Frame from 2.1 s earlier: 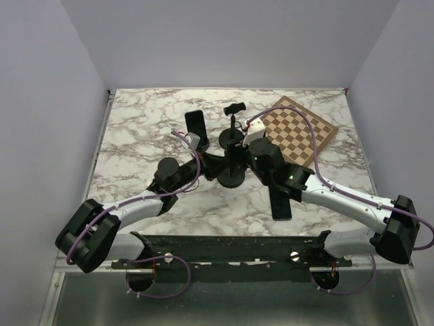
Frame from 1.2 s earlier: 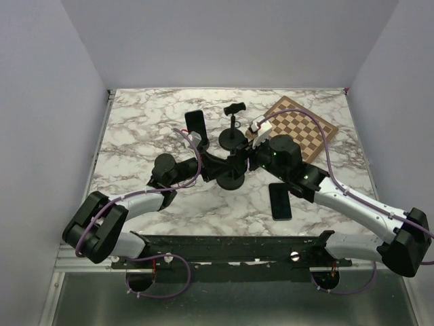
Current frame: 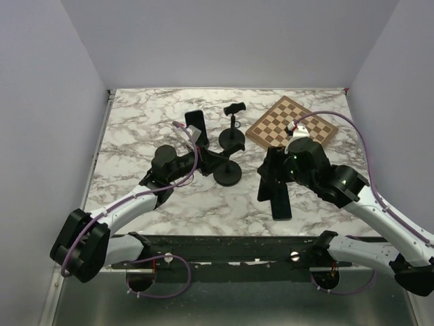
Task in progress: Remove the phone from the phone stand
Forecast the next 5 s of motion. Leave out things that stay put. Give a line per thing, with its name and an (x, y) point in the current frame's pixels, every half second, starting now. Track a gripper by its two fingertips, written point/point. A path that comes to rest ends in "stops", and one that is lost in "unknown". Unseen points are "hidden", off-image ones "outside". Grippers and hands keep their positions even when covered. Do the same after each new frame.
black phone: (268, 183) (263, 197) (261, 203) stops
black clamp phone stand with round base: (229, 166) (196, 169) (169, 163) (156, 156) stops
robot's left gripper: (225, 157)/(227, 157) (195, 163)/(197, 163) (163, 157)/(165, 157) (153, 146)/(155, 146) (150, 147)/(154, 146) (147, 148)/(157, 145) (140, 140)/(154, 138) (163, 137)/(182, 140) (188, 125)/(210, 123) (188, 128)/(208, 124) (186, 126)/(205, 123)
robot's right gripper: (259, 169)/(278, 167) (252, 187)/(270, 185) (249, 196)/(267, 193) (250, 196)/(268, 192) (248, 194)/(265, 190) (248, 194)/(266, 190) (247, 187)/(267, 182) (251, 172)/(272, 170) (257, 168)/(277, 166) (260, 166)/(281, 165) (261, 167)/(282, 165)

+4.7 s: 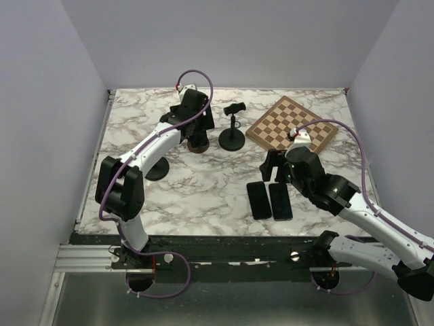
black phone: (196, 128) (196, 128) (196, 128) (196, 126) (196, 125) (208, 158) (233, 194) (237, 201) stops
robot's left gripper: (188, 127)/(208, 123) (184, 126)/(204, 122) (188, 125)/(204, 122) (189, 124)/(205, 122) (184, 112)/(201, 110) (195, 154)/(212, 154) (227, 191)/(244, 188) (230, 197)/(246, 193) (230, 198)/(246, 195) (228, 197)/(248, 195) (224, 178)/(246, 177)

